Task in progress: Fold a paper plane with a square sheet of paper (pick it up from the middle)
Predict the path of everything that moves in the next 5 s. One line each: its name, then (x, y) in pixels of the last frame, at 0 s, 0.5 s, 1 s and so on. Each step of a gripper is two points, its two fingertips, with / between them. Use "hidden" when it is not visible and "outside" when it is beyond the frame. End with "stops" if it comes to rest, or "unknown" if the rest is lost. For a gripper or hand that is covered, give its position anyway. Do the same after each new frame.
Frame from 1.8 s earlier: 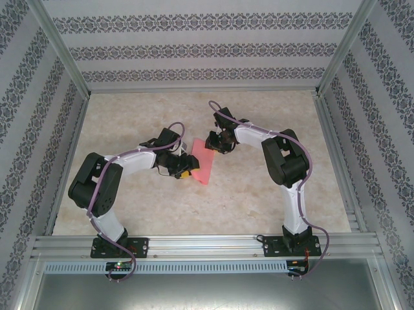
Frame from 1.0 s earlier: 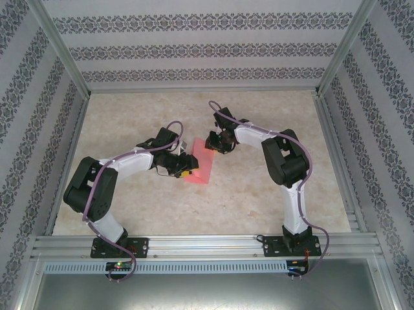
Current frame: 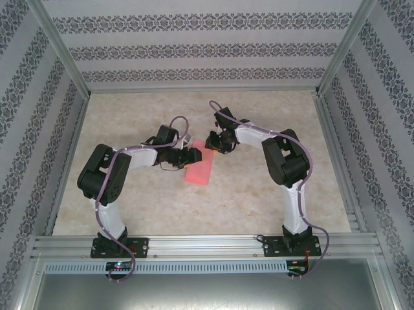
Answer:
robot's left gripper: (195, 163)/(203, 160) (194, 172)/(198, 170) (191, 173)/(192, 172) (191, 175)/(195, 172) (195, 173)/(200, 170) (198, 171)/(204, 167) (198, 170)/(205, 165) (199, 170)/(205, 166) (199, 169)/(205, 165) (201, 168)/(206, 164) (204, 166)/(209, 164)
robot's right gripper: (208, 148)/(213, 150) (208, 148)/(211, 149) (203, 161)/(205, 162) (203, 172)/(204, 172) (203, 172)/(204, 173) (207, 169)/(209, 170) (209, 164)/(214, 166) (206, 163)/(211, 165) (206, 163)/(208, 165) (208, 164)/(208, 164) (210, 164)/(210, 164)

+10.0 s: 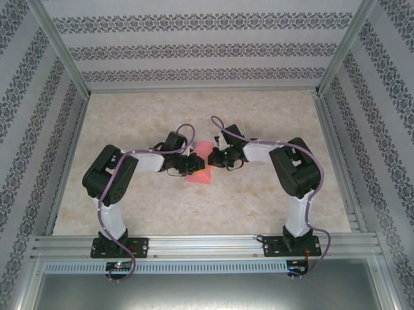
robot's left gripper: (203, 170)/(206, 168) (202, 170)/(205, 169) (201, 170)/(203, 169) (201, 171)/(202, 170) (200, 171)/(202, 170) (200, 171)/(202, 170) (200, 171)/(202, 170) (199, 172)/(201, 171) (198, 171)/(200, 170) (182, 166)/(187, 163) (178, 169)/(183, 166)
robot's right gripper: (209, 163)/(209, 164) (209, 164)/(209, 164) (208, 164)/(208, 164) (207, 163)/(210, 164) (211, 162)/(213, 163) (209, 162)/(212, 163) (208, 164)/(210, 165) (205, 164)/(208, 165) (206, 165)/(206, 165) (194, 168)/(194, 168) (194, 170)/(194, 170)

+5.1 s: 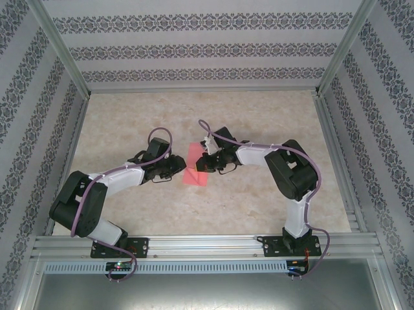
robot's left gripper: (179, 168)/(184, 165) (192, 170)/(194, 169) (197, 168)/(199, 167) (200, 167)/(202, 166) (201, 168)/(202, 167) (201, 169)/(202, 168) (199, 170)/(201, 170) (198, 171)/(199, 170) (198, 171)/(199, 171) (198, 171)/(199, 171) (199, 165)/(200, 165)
robot's right gripper: (196, 170)/(196, 170) (203, 166)/(203, 166) (204, 164)/(204, 164) (204, 164)/(204, 164) (206, 166)/(206, 166) (207, 166)/(207, 166) (207, 166)/(207, 166) (207, 166)/(207, 166) (209, 163)/(211, 163) (206, 168)/(206, 168) (206, 168)/(206, 168)

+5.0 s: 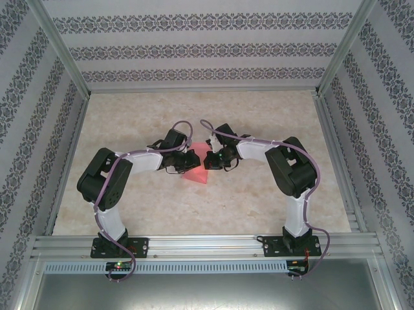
robot's left gripper: (199, 165)/(200, 165) (196, 167)/(197, 167) (180, 158)/(181, 158) (192, 162)/(192, 162) (194, 165)/(194, 165) stops
robot's right gripper: (206, 168)/(206, 168) (207, 168)/(207, 168) (207, 168)/(207, 168) (207, 168)/(207, 168) (206, 168)/(206, 168) (200, 170)/(200, 170) (198, 177)/(198, 177) (197, 174)/(197, 174) (197, 175)/(197, 175) (207, 185)/(207, 185) (199, 176)/(199, 176)

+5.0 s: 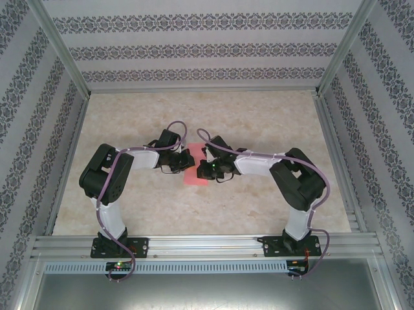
robot's left gripper: (194, 166)/(194, 166) (194, 166)/(194, 166) (195, 168)/(196, 168) (196, 168)/(196, 168) (195, 169)/(196, 169) (194, 169)/(197, 167) (177, 160)/(191, 152) (177, 168)/(192, 158) (184, 170)/(196, 161) (192, 172)/(199, 166) (197, 168)/(202, 163)
robot's right gripper: (199, 176)/(199, 176) (199, 177)/(199, 177) (211, 185)/(211, 185) (200, 172)/(200, 172) (205, 179)/(205, 179) (217, 182)/(219, 183) (207, 161)/(213, 163) (203, 165)/(208, 166) (206, 164)/(206, 164) (208, 160)/(208, 160) (207, 160)/(209, 160)

